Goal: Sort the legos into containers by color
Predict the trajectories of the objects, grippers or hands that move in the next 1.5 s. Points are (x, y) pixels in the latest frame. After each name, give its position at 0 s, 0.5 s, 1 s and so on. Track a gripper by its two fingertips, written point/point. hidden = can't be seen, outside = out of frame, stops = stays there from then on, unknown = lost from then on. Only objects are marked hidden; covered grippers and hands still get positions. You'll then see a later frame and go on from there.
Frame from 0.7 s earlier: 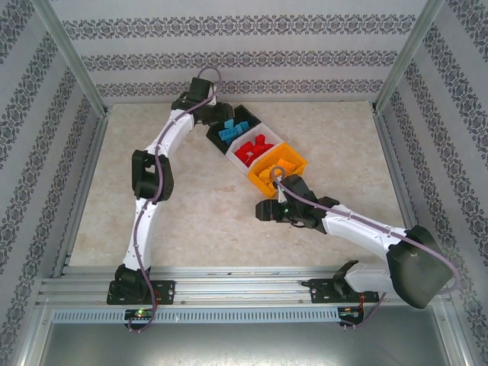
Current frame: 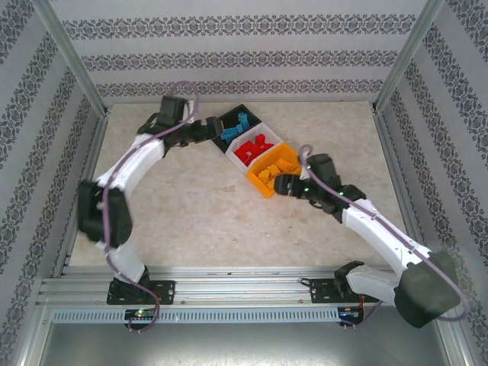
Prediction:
robot's left gripper: (198, 136)/(219, 129) (149, 174)/(175, 168) (131, 175)/(159, 169) (139, 175)/(165, 172)
robot's right gripper: (277, 183)/(295, 185) (319, 163)/(345, 165) (314, 169)/(339, 170) (316, 165)/(342, 166)

